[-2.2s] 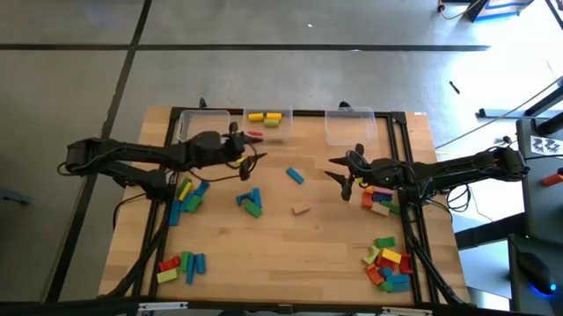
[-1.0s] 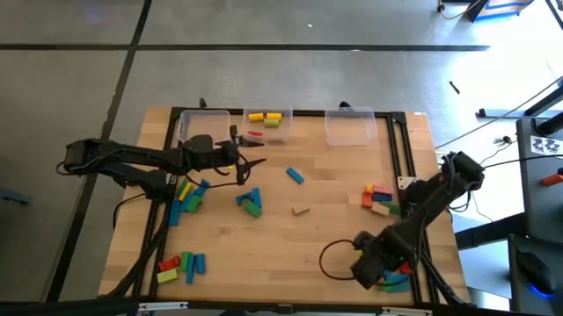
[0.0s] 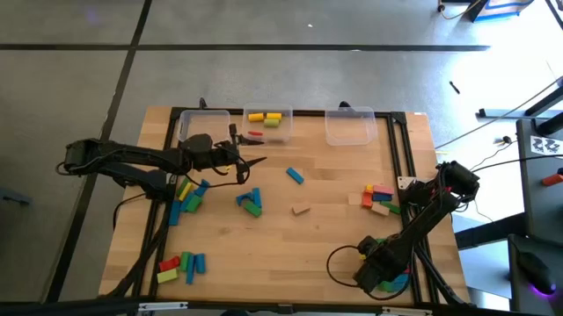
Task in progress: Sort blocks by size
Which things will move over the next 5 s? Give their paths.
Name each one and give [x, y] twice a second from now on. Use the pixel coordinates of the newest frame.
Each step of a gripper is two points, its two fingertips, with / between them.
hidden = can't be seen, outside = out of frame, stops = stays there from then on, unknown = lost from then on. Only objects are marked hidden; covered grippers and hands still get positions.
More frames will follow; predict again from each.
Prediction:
robot's right gripper: [381, 272]/[391, 264] [389, 273]/[398, 264] [392, 278]/[401, 268] [391, 278]/[401, 267] [394, 277]/[401, 269] [395, 278]/[399, 271] [381, 262]/[385, 255] [325, 194]/[329, 187] [296, 146]/[300, 140] [282, 127]/[286, 122] [283, 122]/[287, 118]

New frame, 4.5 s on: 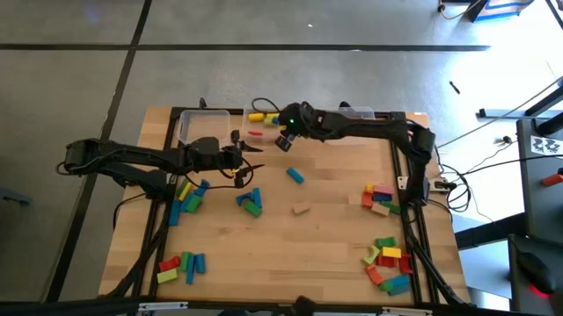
robot's right gripper: [282, 127]/[286, 122] [283, 122]/[287, 118] [280, 124]/[287, 116] [296, 144]/[301, 134] [327, 195]/[333, 185] [350, 246]/[357, 235] [373, 285]/[376, 271] [388, 297]/[389, 283] [388, 289]/[390, 276] [386, 287]/[387, 276] [389, 284]/[390, 275]

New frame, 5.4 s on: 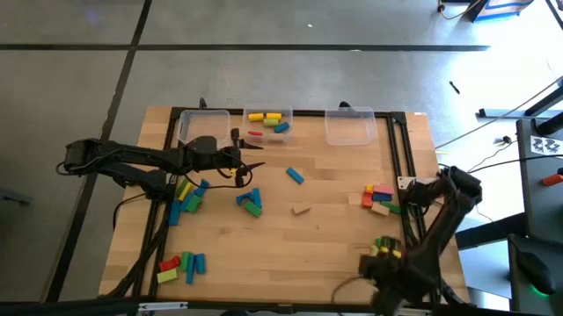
green cylinder block: hidden [327, 198] [303, 166] [278, 134] [275, 131] [266, 129] stops
robot's left gripper: [264, 150]/[265, 163] [264, 150]/[265, 163] [263, 152]/[264, 165] [261, 151]/[262, 164] [259, 153]/[260, 165] [251, 161]/[253, 172] [243, 174]/[245, 185] [231, 199]/[234, 211] [207, 240]/[212, 248] [203, 262]/[211, 268] [197, 265]/[206, 271]
robot's right gripper: [375, 272]/[377, 263] [332, 210]/[335, 203] [300, 170]/[303, 163] [276, 131]/[280, 125] [275, 130]/[279, 122] [270, 138]/[274, 123] [286, 203]/[282, 184] [309, 242]/[308, 223] [315, 250]/[317, 233] [312, 245]/[315, 228] [312, 244]/[315, 227]

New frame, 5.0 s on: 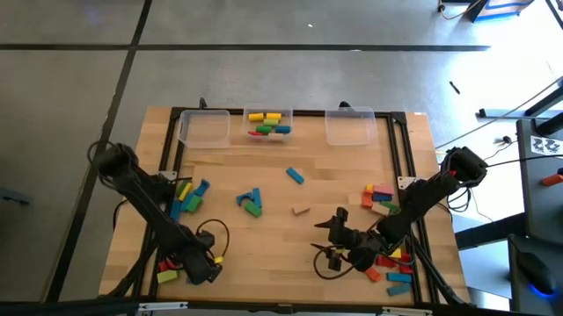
blue cylinder block: hidden hidden hidden hidden hidden [256, 194] [264, 145] hidden hidden [258, 123] [256, 123]
robot's left gripper: [197, 265]/[206, 271] [199, 253]/[208, 260] [206, 250]/[211, 255] [209, 251]/[214, 258] [221, 241]/[225, 247] [258, 193]/[261, 200] [269, 137]/[273, 143] [269, 119]/[272, 125] [265, 118]/[268, 125] [263, 122]/[267, 133] [255, 167]/[255, 179]
robot's right gripper: [312, 244]/[315, 227] [312, 244]/[315, 227] [311, 244]/[315, 227] [311, 244]/[315, 226] [311, 241]/[315, 224] [305, 228]/[311, 212] [304, 216]/[311, 200] [302, 196]/[307, 181] [300, 190]/[305, 175] [300, 194]/[305, 179] [298, 196]/[303, 182]

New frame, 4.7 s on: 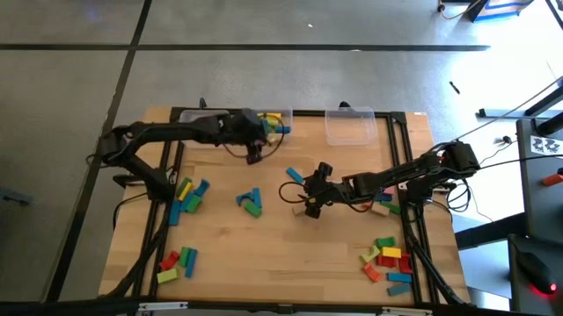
robot's left gripper: [261, 135]/[264, 146] [252, 191]/[250, 204] [246, 236]/[242, 250] [200, 255]/[199, 269] [182, 253]/[182, 266] [184, 245]/[185, 258] [183, 225]/[187, 237] [174, 239]/[184, 246] [176, 240]/[186, 246] [180, 240]/[185, 245] [195, 222]/[200, 228]
robot's right gripper: [299, 195]/[304, 180] [297, 203]/[301, 188] [296, 224]/[298, 208] stops

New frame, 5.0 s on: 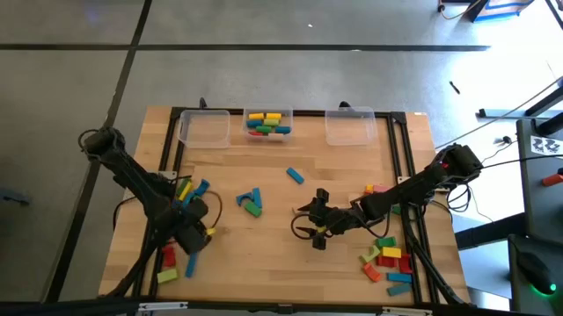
green cylinder block: hidden [233, 183] [258, 141] [266, 125] [268, 126] [269, 128] stops
robot's left gripper: [195, 222]/[200, 228] [237, 182]/[241, 188] [261, 140]/[264, 147] [261, 122]/[265, 129] [265, 125]/[267, 131] [264, 122]/[269, 132] [266, 124]/[270, 134] [254, 133]/[258, 144] [254, 140]/[257, 152] stops
robot's right gripper: [296, 227]/[299, 210] [296, 225]/[299, 209] [296, 218]/[300, 201] [296, 198]/[302, 183] [297, 182]/[303, 167] [304, 186]/[310, 172] [313, 198]/[316, 183] [301, 215]/[301, 200] [301, 216]/[302, 204] [306, 206]/[307, 199] [323, 165]/[326, 158]

